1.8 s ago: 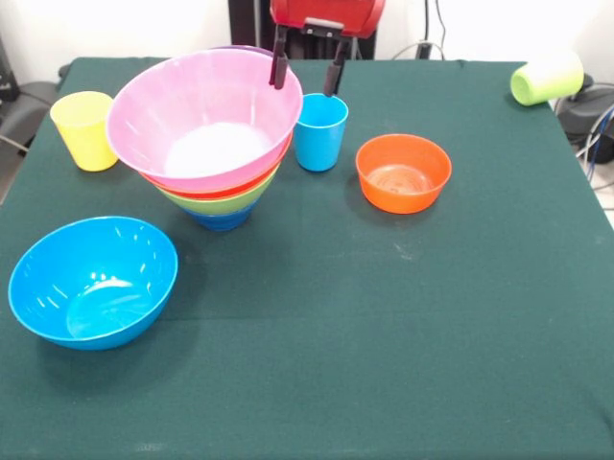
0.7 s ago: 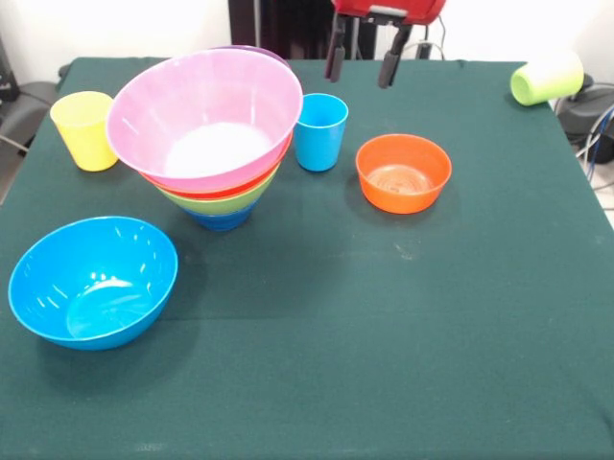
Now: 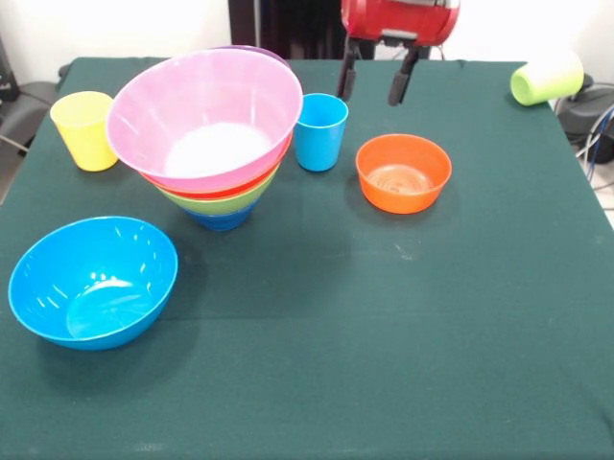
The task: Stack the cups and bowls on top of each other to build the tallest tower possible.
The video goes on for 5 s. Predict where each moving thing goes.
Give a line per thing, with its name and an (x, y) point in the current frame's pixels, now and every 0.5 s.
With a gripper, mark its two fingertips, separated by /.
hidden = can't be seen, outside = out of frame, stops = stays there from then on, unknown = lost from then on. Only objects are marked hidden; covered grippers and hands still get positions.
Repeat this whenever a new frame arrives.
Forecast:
gripper: (392, 104)/(354, 100) (387, 126)/(352, 123) (384, 139)/(351, 137) (383, 141)/(351, 138) (388, 145)/(355, 142) (393, 157)/(360, 154) (397, 164)/(364, 162) (402, 169)/(369, 166) (401, 185)/(369, 183) (398, 193)/(367, 191) (398, 193)/(367, 192)

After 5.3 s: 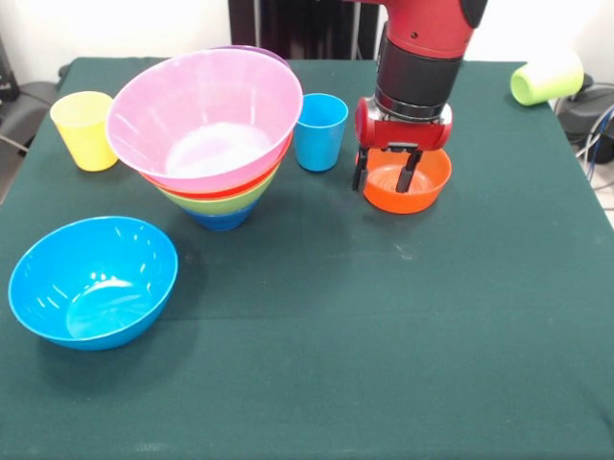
small orange bowl: (403, 173) (403, 173) (401, 176) (400, 177) (407, 184) (413, 190) (422, 195) (435, 194) (440, 181) (435, 162) (423, 140)
gripper: (398, 193)/(367, 192) (397, 200)/(366, 199) (390, 209)/(359, 208) (386, 213)/(355, 211) (375, 211)/(368, 211) (373, 211)/(370, 210) (379, 208)/(377, 208) (391, 202)/(391, 202) (396, 190)/(396, 190) (389, 167)/(389, 167) (375, 147)/(375, 147)

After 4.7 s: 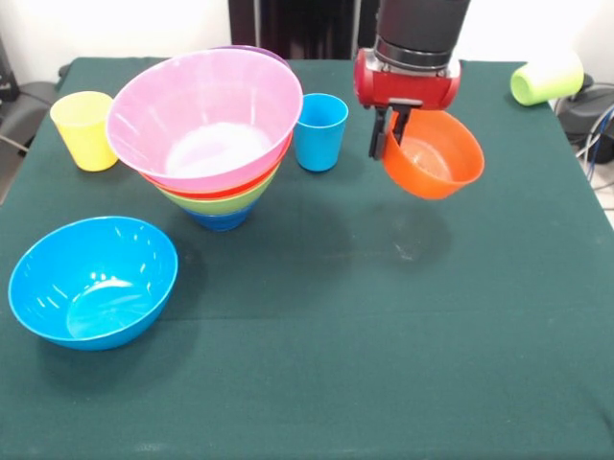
small orange bowl: (432, 153) (421, 130) (423, 106) (417, 92) (407, 91) (400, 91) (379, 85) (354, 68) (347, 51) (347, 47) (310, 49)
gripper: (386, 160)/(386, 160) (370, 138)/(370, 138) (374, 111)/(374, 111) (369, 97)/(369, 97) (355, 98)/(355, 98) (348, 98)/(348, 98) (329, 93)/(329, 93) (300, 79)/(300, 79) (291, 58)/(291, 58) (296, 55)/(296, 55) (255, 57)/(255, 57)

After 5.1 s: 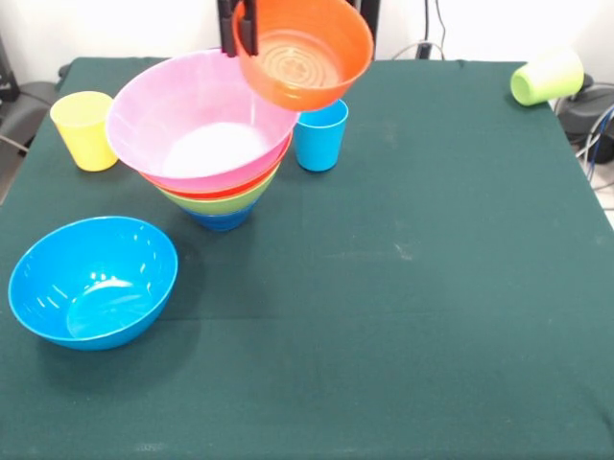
small orange bowl: (302, 50) (274, 47) (220, 57) (244, 86) (253, 95) (237, 96) (238, 104) (244, 113) (240, 118) (237, 120) (231, 122)
gripper: (237, 54)/(237, 54) (183, 53)/(183, 53) (166, 71)/(166, 71) (191, 100)/(191, 100) (198, 106)/(198, 106) (182, 107)/(182, 107) (183, 118)/(183, 118) (194, 131)/(194, 131) (190, 135)/(190, 135) (187, 137)/(187, 137) (180, 137)/(180, 137)

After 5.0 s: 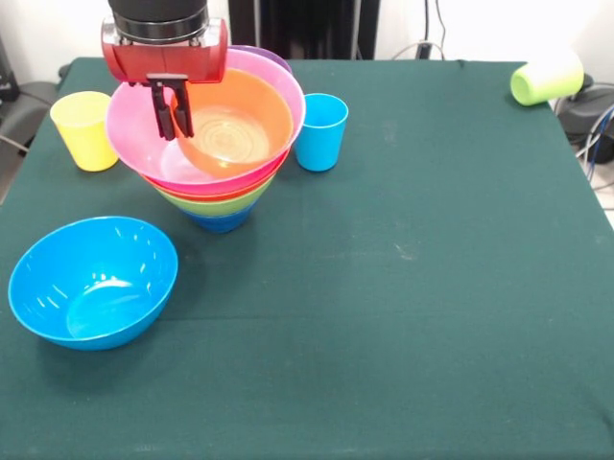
small orange bowl: (231, 122) (221, 124) (210, 142) (204, 145) stops
gripper: (181, 137)/(181, 137) (169, 136)/(169, 136) (190, 137)/(150, 137) (195, 139)/(154, 138) (197, 139)/(156, 139) (206, 143)/(166, 143) (217, 146)/(177, 147) (215, 141)/(175, 143) (210, 126)/(168, 127) (215, 103)/(173, 104) (225, 95)/(179, 95)

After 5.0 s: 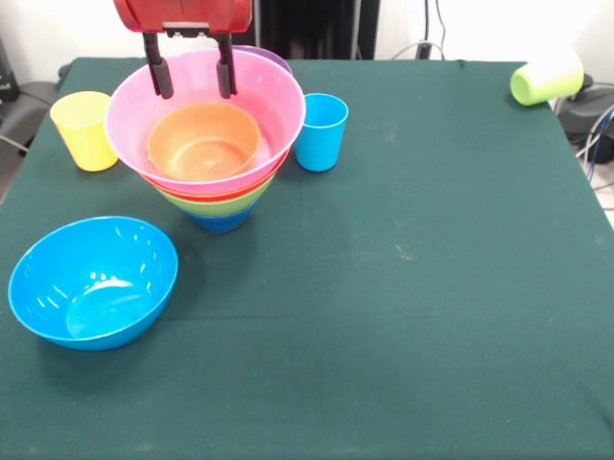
gripper: (225, 95)/(179, 95) (242, 101)/(188, 100) (245, 85)/(187, 85) (247, 118)/(182, 117) (275, 178)/(212, 179) (279, 197)/(219, 199) (276, 213)/(214, 213) (274, 223)/(211, 222) (265, 232)/(201, 231) (245, 244)/(181, 241) (244, 259)/(181, 257)

